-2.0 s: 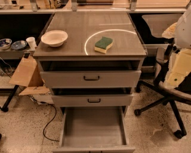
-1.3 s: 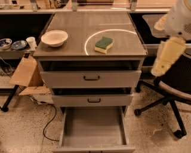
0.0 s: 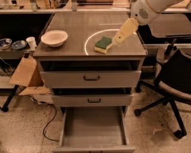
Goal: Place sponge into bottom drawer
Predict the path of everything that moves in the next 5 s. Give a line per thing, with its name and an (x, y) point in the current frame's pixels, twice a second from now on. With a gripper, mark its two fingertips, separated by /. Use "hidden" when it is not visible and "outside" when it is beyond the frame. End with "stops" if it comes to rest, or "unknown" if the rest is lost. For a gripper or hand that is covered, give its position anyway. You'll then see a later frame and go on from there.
green and yellow sponge: (104, 45) (104, 45) (104, 45) (104, 45) (104, 45) (104, 45) (104, 45) (104, 45) (104, 44) (104, 42) (104, 40)
robot gripper with yellow fingers: (114, 43)/(131, 20) (102, 41)/(121, 22) (89, 39)/(109, 24) (87, 38)/(109, 24) (87, 39)/(110, 25) (87, 42)/(115, 28) (87, 45)/(116, 31) (85, 49)/(113, 35) (84, 50)/(112, 37) (84, 51)/(111, 38) (83, 52)/(110, 39)

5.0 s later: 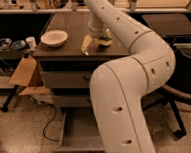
green and yellow sponge: (104, 40) (102, 41) (104, 39) (110, 39) (118, 43) (127, 63) (137, 82) (136, 81) (126, 86) (114, 96) (101, 105)
robot gripper with yellow fingers: (83, 52)/(110, 39) (90, 49)/(105, 40) (98, 43)/(106, 37) (105, 40)/(111, 35) (114, 42)/(118, 38) (124, 61)/(128, 56) (134, 79)/(137, 75) (133, 78)/(136, 74) (124, 84)/(127, 80) (112, 93)/(115, 90) (100, 103)/(102, 100)

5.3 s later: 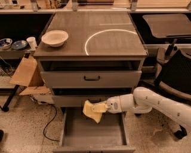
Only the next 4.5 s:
green and yellow sponge: (93, 111) (89, 115) (88, 115) (90, 119) (91, 123) (89, 128) (88, 132) (87, 136) (87, 138) (88, 140)
robot gripper with yellow fingers: (92, 109)/(93, 106) (87, 113)/(88, 110) (86, 113)/(88, 110) (88, 117)/(90, 115) (89, 122)/(91, 119) (88, 126)/(90, 124) (86, 131)/(88, 128) (85, 134)/(88, 132) (84, 136)/(87, 134) (81, 139)/(89, 133)

